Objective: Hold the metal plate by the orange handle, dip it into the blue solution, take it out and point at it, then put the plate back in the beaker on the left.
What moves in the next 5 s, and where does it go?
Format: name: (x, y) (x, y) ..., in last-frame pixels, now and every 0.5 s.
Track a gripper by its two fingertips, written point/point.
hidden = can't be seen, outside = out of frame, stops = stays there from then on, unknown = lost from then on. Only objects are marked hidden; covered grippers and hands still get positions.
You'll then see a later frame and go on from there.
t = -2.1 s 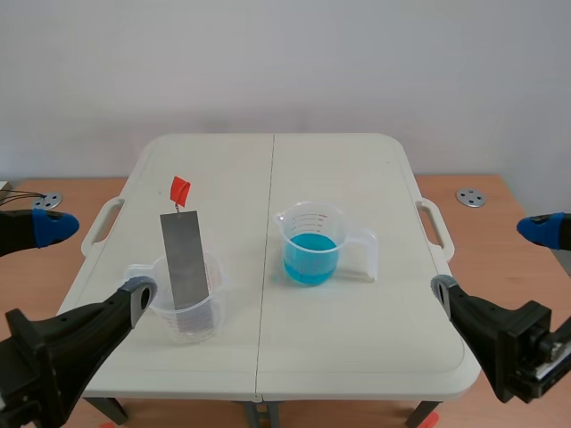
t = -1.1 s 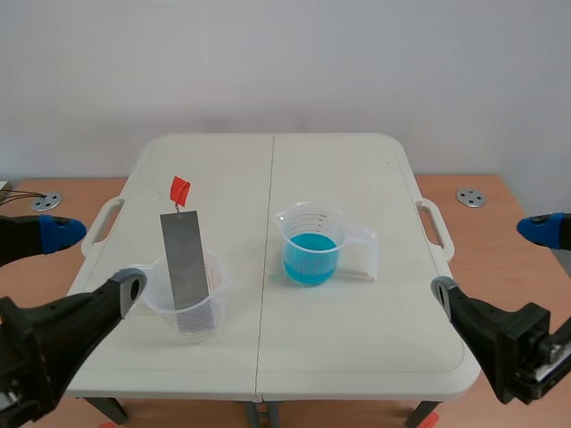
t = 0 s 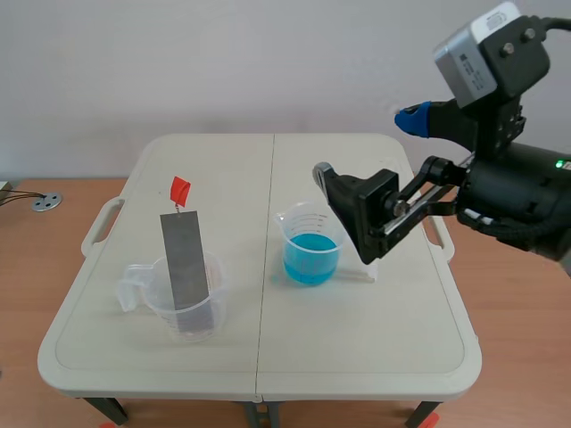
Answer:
metal plate with orange handle: (186, 265) (186, 265) (186, 265) (186, 265) (186, 265) (186, 264) (183, 261) (178, 255) (168, 238) (158, 221) (166, 182)
robot's right gripper: (329, 169)/(405, 125) (253, 184)/(319, 146) (198, 195)/(261, 167) (158, 198)/(220, 169) (156, 195)/(202, 175) (171, 196)/(194, 185) (182, 191)/(184, 190) (161, 193)/(162, 193) (161, 206)/(162, 205) (139, 164)/(141, 162) (147, 100)/(149, 98)

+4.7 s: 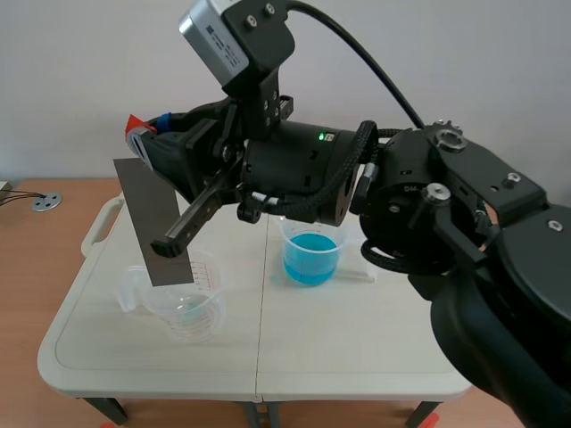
metal plate with orange handle: (154, 214) (173, 161) (270, 121) (319, 117) (324, 119) (330, 121) (335, 121) (333, 122) (332, 123) (332, 123) (333, 128)
robot's left gripper: outside outside outside (38, 217)/(38, 217) (159, 169)/(159, 169) (227, 200)/(227, 200) (271, 198)/(271, 198) (279, 198)/(279, 198) (278, 198)/(278, 198) (203, 232)/(203, 232) (88, 262)/(88, 262)
robot's right gripper: (143, 139)/(145, 138) (168, 74)/(170, 72) (273, 35)/(275, 34) (334, 29)/(335, 28) (349, 35)/(351, 33) stops

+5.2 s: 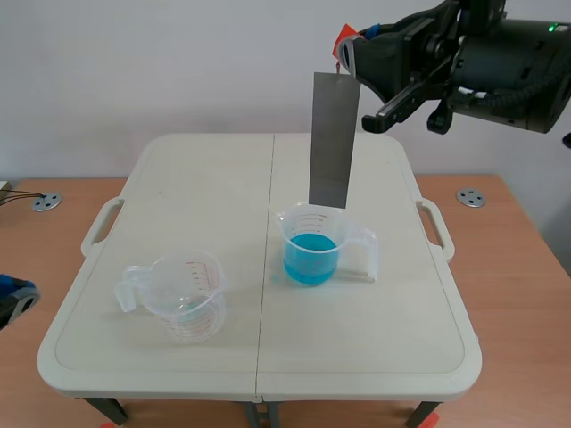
metal plate with orange handle: (334, 131) (338, 138) (334, 167) (324, 195) (319, 212) (320, 216) stops
robot's left gripper: (34, 290)/(34, 290) outside outside outside outside outside stops
robot's right gripper: (351, 47)/(353, 46) (357, 62)/(359, 61) (351, 107)/(353, 107) (329, 135)/(331, 134) (324, 155)/(326, 154) (326, 168)/(327, 167) stops

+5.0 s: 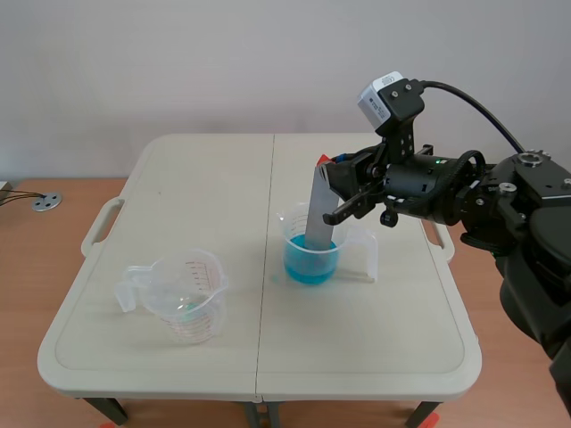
metal plate with orange handle: (321, 216) (318, 202) (314, 184) (307, 160) (303, 122) (316, 95) (321, 91) stops
robot's left gripper: outside outside outside outside outside (65, 249)/(65, 249) (186, 182)/(186, 182) (260, 177)/(260, 177) (274, 173)/(274, 173) (275, 169)/(275, 169) (272, 166)/(272, 166)
robot's right gripper: (327, 169)/(328, 168) (326, 165)/(327, 164) (322, 125)/(323, 124) (314, 98)/(316, 97) (311, 48)/(313, 47) outside stops

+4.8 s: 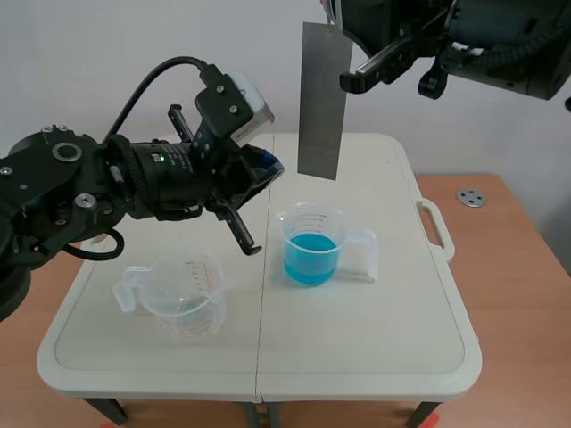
metal plate with orange handle: (323, 92) (322, 92) (322, 92) (271, 86) (219, 79) (168, 73) (154, 107) (140, 141) (145, 172) (154, 203) (161, 235)
robot's left gripper: (275, 169)/(275, 169) (237, 185)/(237, 185) (147, 218)/(147, 218) (35, 295)/(35, 295) outside outside outside outside outside outside outside
robot's right gripper: outside outside outside outside outside outside outside (104, 40)/(106, 39) (122, 88)/(124, 86) (135, 116)/(137, 115) (141, 167)/(143, 166)

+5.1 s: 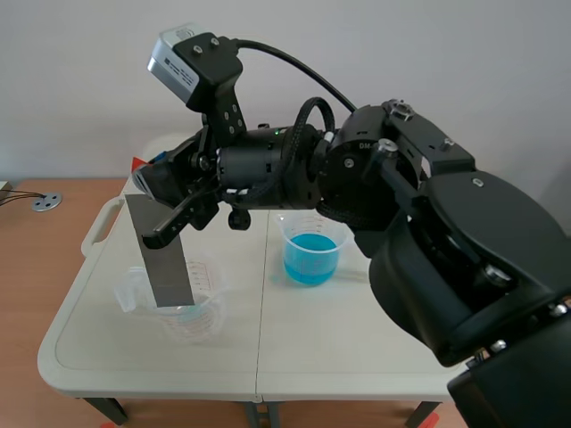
metal plate with orange handle: (160, 243) (179, 275) (181, 274) (185, 269) stops
robot's left gripper: outside outside outside outside outside outside outside/(42, 281) (60, 165)/(125, 231) (122, 139)/(184, 208) (134, 144)/(196, 214) (133, 145)/(195, 215)
robot's right gripper: (145, 177)/(147, 175) (165, 216)/(167, 215) (169, 221)/(171, 220) (154, 240)/(191, 211) (154, 225)/(216, 188) (237, 190)/(297, 158) (312, 215)/(371, 180) (346, 245)/(404, 206) stops

